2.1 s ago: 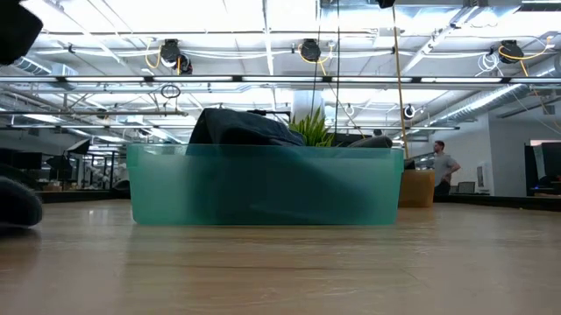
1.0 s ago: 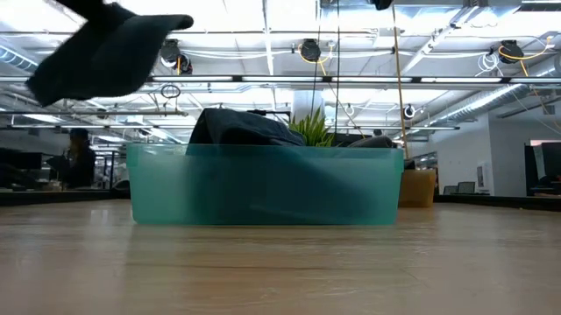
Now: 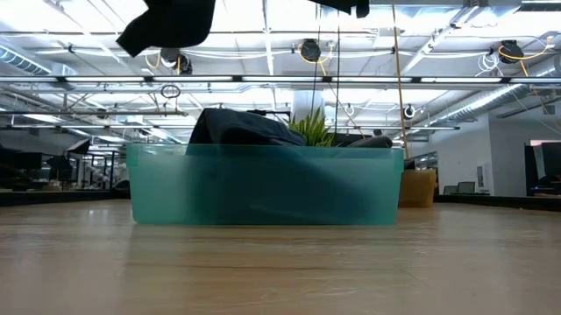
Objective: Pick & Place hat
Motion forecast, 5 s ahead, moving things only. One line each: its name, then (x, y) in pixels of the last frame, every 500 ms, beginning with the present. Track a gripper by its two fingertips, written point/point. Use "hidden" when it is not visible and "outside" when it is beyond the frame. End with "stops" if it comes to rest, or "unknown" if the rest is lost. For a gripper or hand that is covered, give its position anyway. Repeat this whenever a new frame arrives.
dark baseball cap: (172, 16) (223, 3) (261, 9) (267, 10) (272, 12) (295, 15) (315, 6) (316, 1) (332, 1) hidden hidden

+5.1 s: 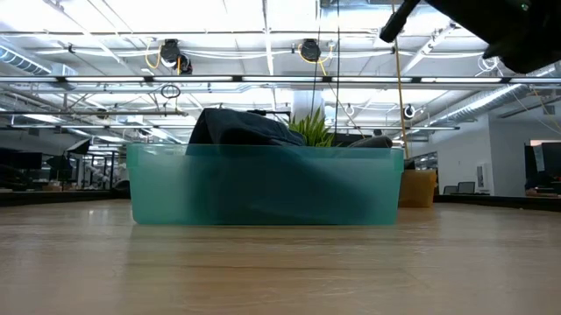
dark baseball cap: hidden hidden hidden hidden hidden hidden (264, 1) (229, 12) (263, 23) (283, 49) (285, 84)
robot's left gripper: outside outside outside outside outside outside outside outside outside outside (270, 26)/(273, 26)

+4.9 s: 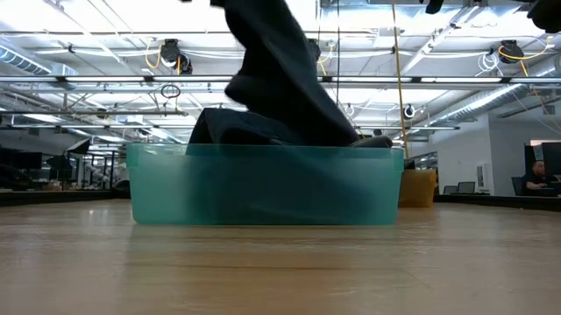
dark baseball cap: (286, 81) (278, 108) (273, 109) (269, 113) (270, 120) (273, 128) (272, 136) (268, 130) stops
translucent green plastic bin: (265, 185) (265, 185) (265, 185) (265, 185) (269, 185) (279, 185) stops
robot's left gripper: (272, 15)/(275, 15) (254, 67)/(257, 67) (233, 105)/(236, 105) (214, 60)/(232, 47) (245, 26)/outside (274, 132)/(294, 125) (273, 148)/(292, 144) outside outside (167, 30)/(156, 18) (143, 58)/(130, 47)
robot's right gripper: outside outside outside outside outside outside outside outside outside (410, 36)/(397, 50) (420, 41)/(406, 56)

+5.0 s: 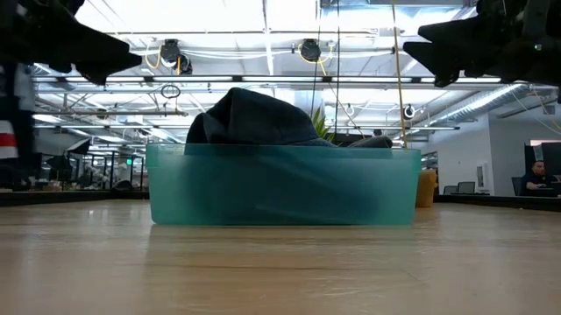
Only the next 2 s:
robot's left gripper: (143, 58)/(130, 47) (130, 55)/(117, 44) (127, 60)/(111, 49) (128, 41)/(112, 24) (126, 38)/(111, 22)
robot's right gripper: (420, 41)/(406, 56) (432, 41)/(415, 56) (441, 44)/(419, 60) (426, 47)/(412, 67) (438, 31)/(421, 50)

